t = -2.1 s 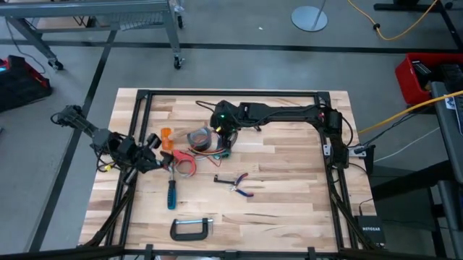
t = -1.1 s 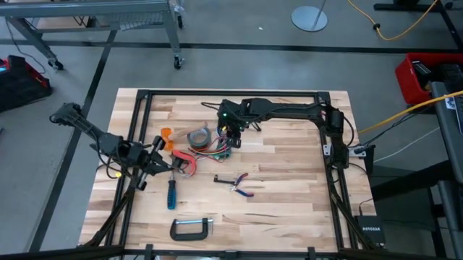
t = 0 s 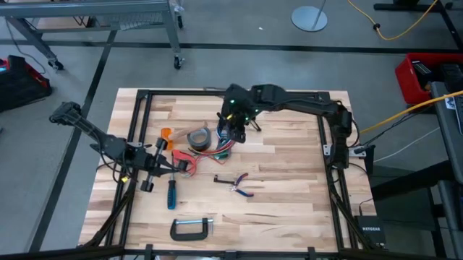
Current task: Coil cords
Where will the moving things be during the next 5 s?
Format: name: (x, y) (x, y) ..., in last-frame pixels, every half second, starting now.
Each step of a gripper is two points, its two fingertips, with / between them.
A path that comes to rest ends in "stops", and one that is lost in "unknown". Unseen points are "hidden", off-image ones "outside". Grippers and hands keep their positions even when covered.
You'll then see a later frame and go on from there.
black spool of red wire: (184, 166) (190, 160) (203, 157) (220, 154) (233, 153) (242, 157) (248, 159) (248, 159) (248, 159) (254, 154) (259, 150)
robot's left gripper: (178, 171)/(178, 171) (187, 165)/(187, 165) (198, 162)/(198, 162) (208, 159)/(208, 159) (234, 158)/(234, 158) (243, 160)/(243, 160) (243, 165)/(243, 165) (243, 167)/(243, 167) (243, 166)/(243, 167) (245, 157)/(244, 164) (244, 158)/(244, 165)
robot's right gripper: (228, 133)/(229, 126) (239, 127)/(239, 118) (271, 121)/(273, 112) (273, 138)/(275, 130) (269, 151)/(271, 144) (265, 155)/(267, 148) (259, 159)/(259, 152) (252, 164)/(252, 156) (251, 160)/(251, 159) (257, 150)/(257, 150) (264, 146)/(264, 146)

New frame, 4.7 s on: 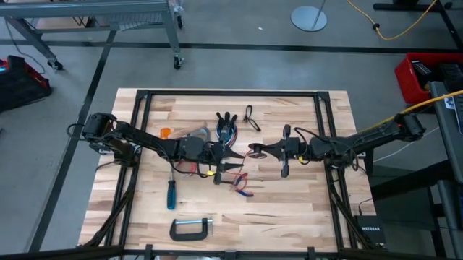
robot's left gripper: (244, 158)/(244, 164) (244, 158)/(244, 164) (245, 160)/(245, 165) (245, 166)/(245, 172) (247, 166)/(247, 171) (248, 166)/(249, 172) (248, 166)/(249, 172) (249, 166)/(249, 171) (249, 164)/(249, 169) (247, 168)/(247, 169) (242, 165)/(242, 165)

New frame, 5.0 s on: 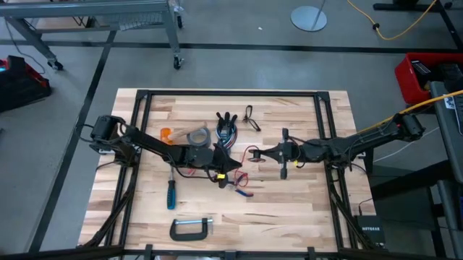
black spool of red wire: (257, 156) (258, 150) (258, 147) (245, 142) (234, 141) (231, 139) (239, 140) (247, 149) (249, 152) (250, 150) (252, 146)
robot's left gripper: (242, 165)/(242, 165) (241, 162)/(241, 162) (244, 156)/(244, 156) (248, 153)/(248, 153) (247, 155)/(247, 155) (246, 156)/(246, 156) (240, 158)/(240, 158) (239, 152)/(239, 153) (239, 155)/(240, 158) (248, 162)/(250, 168) (257, 163)/(258, 170)
robot's right gripper: (261, 152)/(261, 152) (264, 147)/(264, 147) (265, 145)/(265, 145) (252, 141)/(252, 141) (239, 137)/(239, 137) (237, 138)/(237, 138) (244, 134)/(244, 134) (254, 150)/(254, 150) (253, 150)/(253, 150) (254, 147)/(254, 147) (257, 142)/(257, 142)

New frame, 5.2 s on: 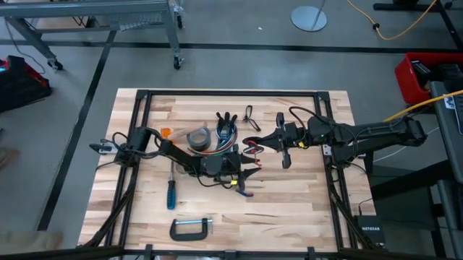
black spool of red wire: (252, 146) (253, 145) (256, 143) (261, 146) (257, 150) (248, 148) (240, 139) (235, 136) (241, 152) (242, 149) (251, 136)
robot's left gripper: (260, 160)/(262, 167) (263, 163)/(263, 166) (259, 166)/(259, 166) (248, 161)/(248, 161) (247, 156)/(247, 156) (249, 156)/(249, 156) (249, 154)/(249, 154) (242, 153)/(242, 153) (238, 156)/(238, 156) stops
robot's right gripper: (257, 141)/(257, 141) (257, 141)/(257, 141) (259, 143)/(259, 143) (267, 143)/(267, 143) (263, 148)/(263, 148) (255, 145)/(255, 145) (244, 136)/(244, 136) (239, 129)/(239, 129) (244, 150)/(244, 150) (245, 146)/(245, 146) (255, 133)/(255, 133)

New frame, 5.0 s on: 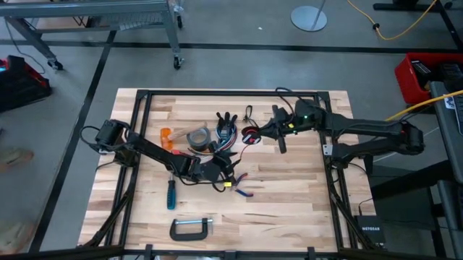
black spool of red wire: (251, 136) (254, 133) (255, 132) (255, 133) (259, 134) (261, 136) (261, 138) (254, 138) (241, 136) (234, 134) (231, 132)
robot's left gripper: (238, 152)/(241, 158) (243, 154)/(245, 159) (246, 155)/(249, 160) (249, 158)/(250, 159) (244, 160)/(244, 160) (235, 156)/(235, 156) (237, 145)/(237, 145) (243, 140)/(243, 140) (244, 140)/(244, 140) (245, 144)/(245, 144) (244, 146)/(244, 146)
robot's right gripper: (255, 133)/(255, 133) (259, 130)/(259, 130) (258, 129)/(258, 129) (258, 129)/(258, 129) (262, 133)/(262, 133) (272, 135)/(272, 135) (271, 137)/(271, 137) (257, 135)/(257, 135) (243, 137)/(243, 137) (234, 130)/(234, 130) (233, 130)/(233, 130)

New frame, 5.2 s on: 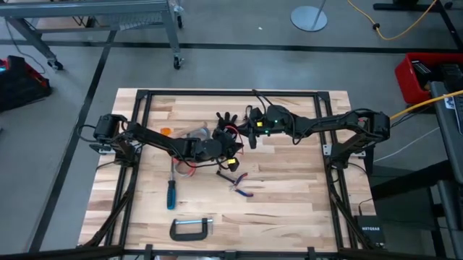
black spool of red wire: (230, 131) (239, 134) (247, 136) (256, 136) (264, 132) (266, 129) (265, 127) (265, 126) (265, 125) (265, 129) (267, 132)
robot's left gripper: (244, 146)/(244, 146) (240, 152)/(240, 152) (237, 155)/(237, 155) (238, 150)/(238, 151) (239, 147)/(241, 152) (252, 144)/(255, 149) (262, 148)/(264, 153) (263, 148)/(265, 154) (263, 146)/(265, 151) (263, 151)/(263, 151) (254, 159)/(254, 159)
robot's right gripper: (233, 131)/(233, 131) (233, 129)/(233, 129) (248, 130)/(248, 130) (261, 135)/(261, 135) (268, 130)/(268, 130) (270, 128)/(270, 128) (270, 125)/(270, 125) (269, 124)/(269, 124) (269, 122)/(269, 122) (268, 124)/(268, 124) (273, 131)/(274, 131)

